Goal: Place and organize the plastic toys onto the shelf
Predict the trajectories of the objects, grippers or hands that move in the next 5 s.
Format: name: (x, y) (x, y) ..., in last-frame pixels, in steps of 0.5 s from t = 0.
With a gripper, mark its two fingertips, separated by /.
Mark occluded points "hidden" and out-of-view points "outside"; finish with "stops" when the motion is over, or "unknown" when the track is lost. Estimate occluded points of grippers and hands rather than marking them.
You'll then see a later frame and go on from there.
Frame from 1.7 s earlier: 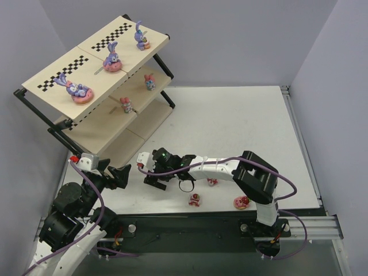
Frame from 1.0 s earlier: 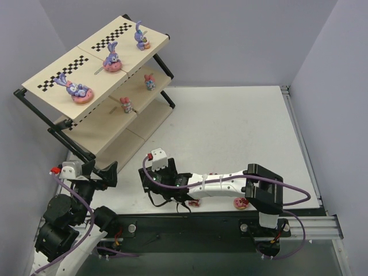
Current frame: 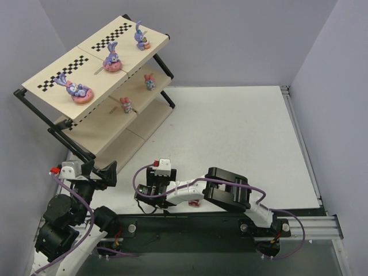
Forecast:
robot's left gripper: (93, 160)/(115, 161) (94, 160)/(115, 161) (93, 160)/(115, 161) (93, 160)/(115, 161) (93, 160)/(115, 161) (93, 160)/(115, 161) (93, 160)/(115, 161) (91, 161)/(113, 160) (70, 168)/(91, 158) (64, 173)/(83, 159) (62, 174)/(81, 160)
robot's right gripper: (156, 173)/(168, 174) (153, 170)/(170, 172) (152, 168)/(168, 171) (155, 166)/(169, 171) (160, 169)/(171, 172) (162, 171)/(173, 174) (158, 175)/(169, 173) (143, 165)/(155, 160) (126, 156)/(137, 148) (101, 143)/(111, 132) (90, 143)/(99, 132)

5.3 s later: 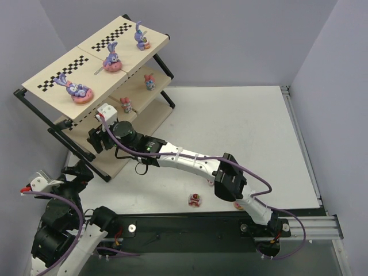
robot's left gripper: (62, 175)/(80, 160) (62, 175)/(80, 160) (61, 175)/(80, 160) (61, 175)/(79, 160) (62, 175)/(80, 160) (68, 171)/(89, 159) (104, 158)/(125, 160) (107, 161)/(127, 164) stops
robot's right gripper: (88, 138)/(98, 129) (91, 137)/(102, 128) (90, 139)/(100, 130) (89, 142)/(101, 129) (93, 142)/(108, 127) (110, 149)/(129, 134) (169, 184)/(190, 178) (191, 193)/(208, 195) (191, 196)/(205, 198) (192, 198)/(201, 199) (193, 196)/(200, 197)

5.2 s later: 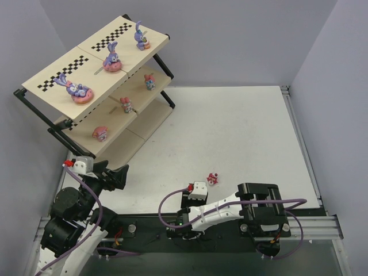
robot's left gripper: (107, 161)/(128, 164) (100, 162)/(121, 163) (91, 164)/(112, 161) (85, 167)/(105, 161) (84, 168)/(104, 161) (83, 168)/(104, 161) (83, 168)/(104, 161) (83, 168)/(104, 161) (83, 168)/(104, 161) (82, 168)/(102, 161) (85, 167)/(106, 161)
robot's right gripper: (191, 193)/(197, 194) (159, 176)/(166, 175) (135, 155)/(140, 151) (119, 154)/(123, 149) (110, 156)/(114, 151) (107, 161)/(111, 157) (109, 163)/(114, 158) (109, 163)/(114, 156) (107, 166)/(118, 151) (110, 170)/(123, 153) (154, 166)/(174, 163)

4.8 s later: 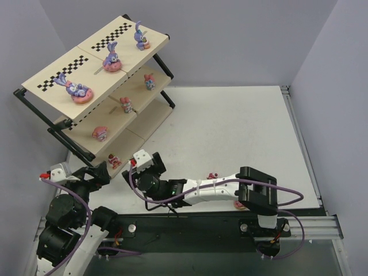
robot's right gripper: (130, 170)/(149, 159) (192, 168)/(211, 173) (209, 171)/(226, 179) (206, 174)/(221, 181) (209, 176)/(220, 182) (210, 176)/(216, 179) (182, 163)/(189, 164) (151, 143)/(156, 140) (141, 136)/(146, 132) (137, 134)/(141, 130) (135, 130)/(139, 126)

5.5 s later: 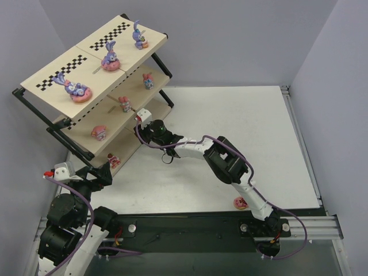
robot's right gripper: (135, 132)/(139, 128) (135, 133)/(139, 129) (135, 133)/(139, 129) (135, 132)/(140, 128) (134, 132)/(139, 129) (133, 131)/(138, 128) (133, 133)/(138, 129) (130, 130)/(136, 125) (130, 129)/(136, 125) (129, 126)/(136, 124) (128, 129)/(135, 128)

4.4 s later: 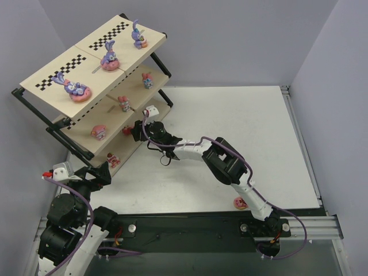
robot's right gripper: (131, 129)/(138, 126) (128, 129)/(135, 128) (128, 126)/(135, 126) (127, 123)/(134, 123) (126, 125)/(131, 125) (134, 130)/(134, 130) (133, 131)/(138, 130) (128, 128)/(133, 127) (123, 123)/(128, 122) (125, 126)/(131, 126) (126, 129)/(131, 129)

